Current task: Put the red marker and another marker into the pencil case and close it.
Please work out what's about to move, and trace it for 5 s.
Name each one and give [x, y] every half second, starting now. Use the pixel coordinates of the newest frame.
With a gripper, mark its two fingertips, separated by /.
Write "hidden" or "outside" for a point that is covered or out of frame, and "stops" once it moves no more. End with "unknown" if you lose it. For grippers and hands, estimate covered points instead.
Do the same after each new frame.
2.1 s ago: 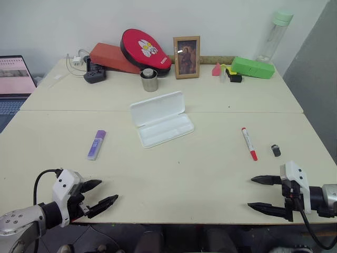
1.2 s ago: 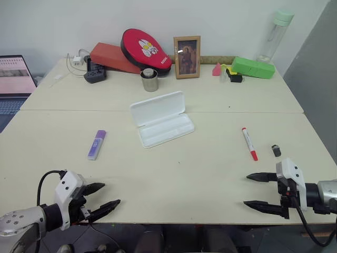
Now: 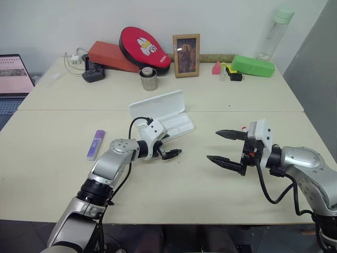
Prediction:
white plastic pencil case: [162, 119] [162, 119] [166, 119] [167, 129] [172, 140] [173, 146] [173, 146] [173, 146] [173, 146] [169, 146] [169, 146]
red and white marker: [250, 143] [250, 143] hidden [250, 143] [250, 143] [250, 143] [250, 143] [250, 143] [249, 143] [233, 145] [195, 147]
left gripper: [170, 135]/[182, 150] [171, 134]/[183, 147] [175, 138]/[179, 141] [177, 148]/[181, 151] [180, 160]/[182, 165] [181, 165]/[182, 171] [191, 147]/[197, 167] [210, 118]/[225, 140] [209, 115]/[226, 137] [187, 130]/[201, 152] [144, 143]/[159, 164]
right gripper: [215, 132]/[206, 156] [216, 131]/[207, 154] [218, 125]/[207, 148] [227, 124]/[215, 147] [230, 127]/[219, 149] [232, 131]/[221, 153] [243, 131]/[228, 145] [255, 134]/[239, 142] [255, 141]/[245, 144] [235, 143]/[231, 147] [196, 143]/[195, 149]

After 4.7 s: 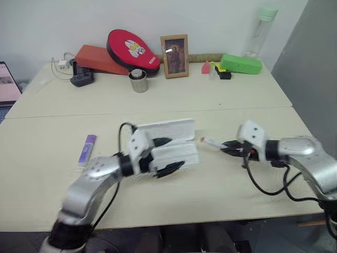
red and white marker: [222, 147] [177, 147] [173, 150] stops
purple highlighter: [87, 150] [94, 145] [92, 146] [91, 147] [91, 147] [91, 147] [91, 146] [93, 140] [119, 148] [146, 156] [163, 162]
left gripper: [172, 139]/[185, 162] [126, 146]/[142, 165] [126, 148]/[143, 167] [111, 143]/[131, 155] [90, 142]/[113, 145] [83, 147]/[104, 147] [85, 149]/[99, 149] [89, 143]/[98, 143] [115, 148]/[122, 152] [142, 153]/[146, 161] [160, 156]/[161, 167]
right gripper: [223, 143]/[221, 149] [178, 143]/[178, 149] [172, 144]/[173, 153] [164, 136]/[165, 156] [162, 128]/[162, 156] [166, 125]/[163, 154] [168, 124]/[164, 152] [174, 122]/[169, 150] [192, 122]/[186, 149] [211, 123]/[202, 148] [222, 123]/[211, 148]

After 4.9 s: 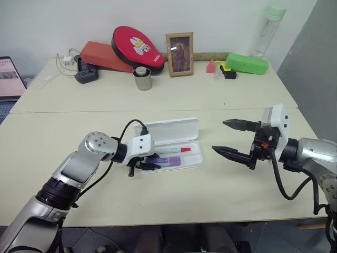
purple highlighter: [163, 162] [164, 164] [166, 167] [167, 169] stops
small black and grey eraser: hidden hidden hidden hidden hidden [274, 148] [273, 147] [267, 141] [235, 140] [199, 154] [194, 160]
left gripper: [160, 156]/[161, 167] [160, 154]/[162, 169] [161, 153]/[163, 171] [163, 151]/[166, 172] [176, 144]/[181, 167] [199, 131]/[209, 156] [215, 124]/[227, 150] [214, 125]/[226, 150] [194, 131]/[205, 155] [162, 141]/[173, 165] [157, 143]/[168, 168]
right gripper: [222, 122]/[212, 147] [220, 127]/[210, 152] [218, 131]/[209, 158] [217, 133]/[209, 160] [240, 131]/[227, 150] [276, 133]/[257, 142] [279, 141]/[268, 148] [268, 139]/[264, 142] [235, 137]/[232, 141] [198, 151]/[197, 157] [193, 156]/[192, 163]

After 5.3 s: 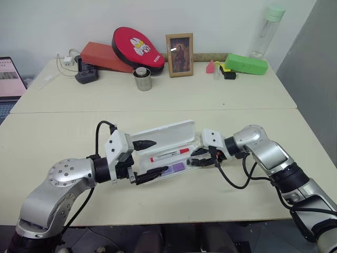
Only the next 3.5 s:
white plastic pencil case: [166, 151] [166, 151] [166, 151] [166, 151] [167, 155] [169, 163] stops
left gripper: [156, 143]/[168, 167] [154, 136]/[167, 161] [137, 126]/[153, 148] [108, 118]/[129, 135] [111, 123]/[131, 141] [126, 142]/[141, 163] [113, 132]/[131, 148] [100, 123]/[120, 132]
right gripper: [191, 155]/[190, 164] [187, 137]/[190, 159] [180, 114]/[181, 135] [168, 105]/[167, 110] [169, 124]/[168, 127] [181, 154]/[180, 157] [200, 137]/[197, 142] [219, 121]/[214, 128]

